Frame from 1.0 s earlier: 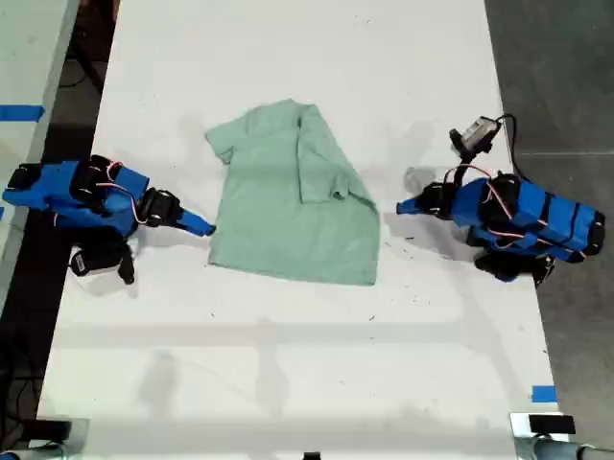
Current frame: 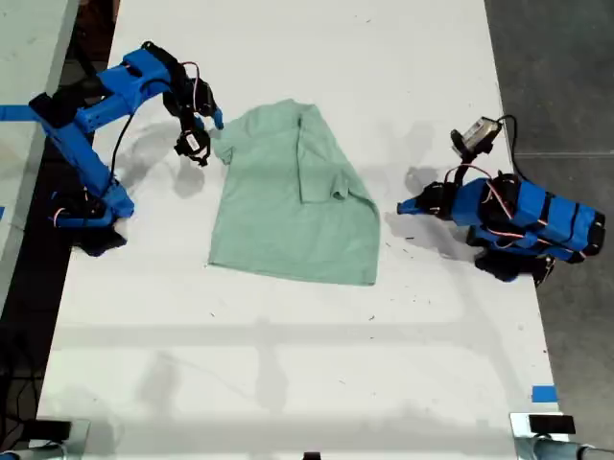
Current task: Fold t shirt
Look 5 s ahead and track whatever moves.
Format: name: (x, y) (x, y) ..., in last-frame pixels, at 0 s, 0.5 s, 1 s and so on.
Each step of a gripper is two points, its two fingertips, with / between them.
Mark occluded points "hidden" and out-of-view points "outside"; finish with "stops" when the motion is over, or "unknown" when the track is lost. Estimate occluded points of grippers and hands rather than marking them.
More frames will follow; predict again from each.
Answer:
robot's left gripper: (211, 119)/(221, 118) (215, 131)/(219, 131) (249, 129)/(249, 129) (298, 156)/(311, 155) (216, 108)/(217, 108) (217, 188)/(217, 188) (216, 190)/(216, 190) stops

